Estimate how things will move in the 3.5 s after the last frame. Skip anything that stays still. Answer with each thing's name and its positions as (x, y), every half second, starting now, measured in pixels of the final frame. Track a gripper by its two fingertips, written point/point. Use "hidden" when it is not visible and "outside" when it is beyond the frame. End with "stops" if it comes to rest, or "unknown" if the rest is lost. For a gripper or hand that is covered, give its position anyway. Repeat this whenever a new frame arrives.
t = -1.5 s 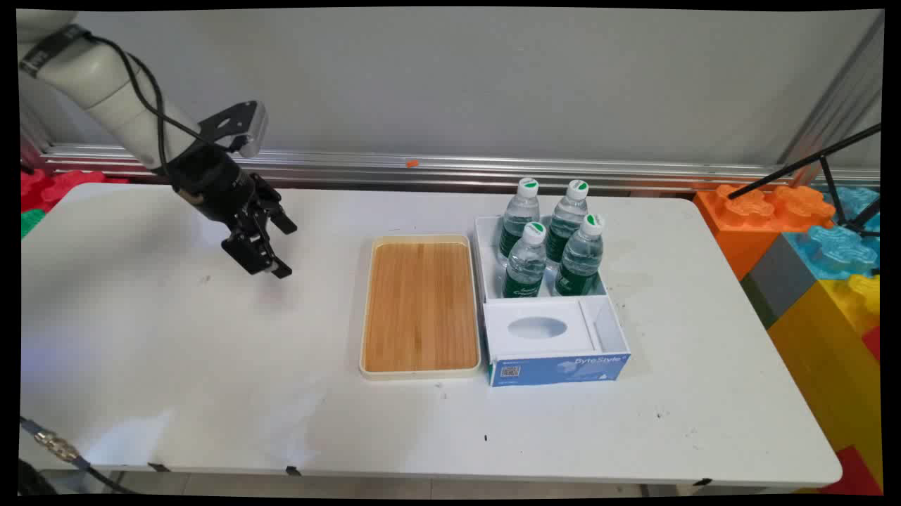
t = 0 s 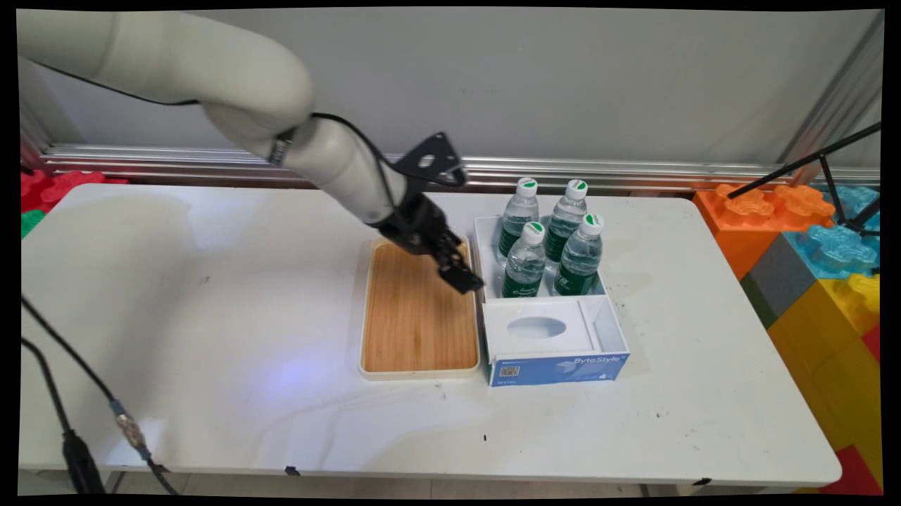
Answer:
water bottle with green label: (524, 270) (524, 270) (524, 270) (524, 260) (525, 227) (491, 200) (454, 201) (445, 209)
black robot gripper: (474, 288)/(465, 247) (505, 285)/(496, 249) (537, 282)/(528, 251) (540, 273)/(533, 246) (544, 236)/(538, 212) (511, 209)/(507, 185) (472, 212)/(469, 188) (460, 219)/(458, 195)

